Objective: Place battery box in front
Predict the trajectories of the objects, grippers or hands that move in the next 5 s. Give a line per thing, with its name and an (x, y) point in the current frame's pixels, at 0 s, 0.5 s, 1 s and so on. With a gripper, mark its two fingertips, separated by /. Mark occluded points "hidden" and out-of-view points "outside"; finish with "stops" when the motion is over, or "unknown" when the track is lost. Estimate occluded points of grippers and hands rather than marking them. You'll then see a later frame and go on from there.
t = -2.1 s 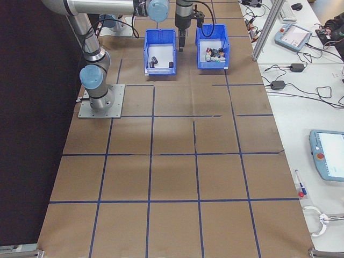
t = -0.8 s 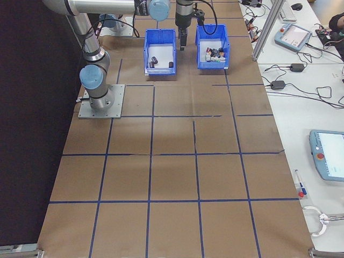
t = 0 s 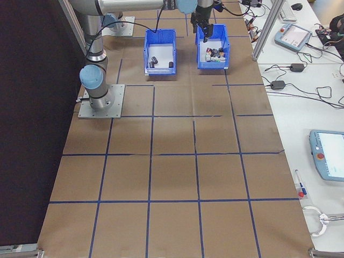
blue bin with a few dark batteries: (160, 52) (160, 52) (160, 52) (160, 52) (160, 52) (161, 52) (162, 52) (163, 50) (165, 48) (177, 39) (195, 30)
blue bin with colourful push buttons: (212, 47) (212, 47) (212, 47) (212, 47) (212, 47) (212, 47) (212, 47) (216, 47) (222, 46) (227, 54) (220, 69)
right gripper: (205, 42)/(195, 33) (210, 30)/(196, 26) (208, 26)/(192, 24) (206, 29)/(190, 29) (204, 33)/(190, 34) (203, 35)/(193, 36) (201, 38)/(197, 38) (204, 38)/(201, 38) (209, 37)/(206, 37) (212, 43)/(210, 43) (205, 56)/(203, 56)
left gripper: outside (160, 15)/(167, 17) (144, 22)/(157, 24) (139, 31)/(153, 32) (138, 38)/(152, 39) (142, 40)/(151, 40) (146, 41)/(150, 41) (148, 40)/(151, 40) (150, 38)/(153, 38) (161, 29)/(164, 29) (179, 20)/(182, 20)

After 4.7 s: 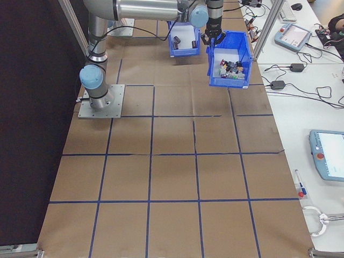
blue bin with a few dark batteries: (184, 34) (203, 27) (213, 38) (214, 44) (212, 47) (211, 51) stops
blue bin with colourful push buttons: (229, 59) (214, 77) (205, 87) (197, 87) (189, 85) (181, 83) (174, 76) (168, 68) (164, 61) (163, 60) (162, 58)
right gripper: (214, 47)/(211, 47) (199, 63)/(196, 63) (189, 74)/(186, 74) (181, 75)/(178, 75) (173, 73)/(171, 73) (165, 72)/(163, 72) (159, 65)/(157, 65) (154, 57)/(151, 57) (150, 51)/(147, 51) (151, 50)/(146, 51) (152, 50)/(144, 50)
left gripper: (168, 24)/(171, 24) (187, 17)/(189, 17) (196, 27)/(199, 27) (195, 29)/(200, 28) (192, 28)/(200, 28) (189, 28)/(200, 27) outside outside outside outside outside

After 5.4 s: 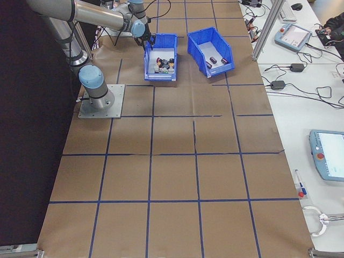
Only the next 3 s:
right gripper: (152, 49)/(143, 50) (158, 50)/(149, 47) (163, 51)/(155, 45) (169, 51)/(162, 43) (176, 51)/(171, 44) (182, 51)/(180, 45) (185, 52)/(185, 46)

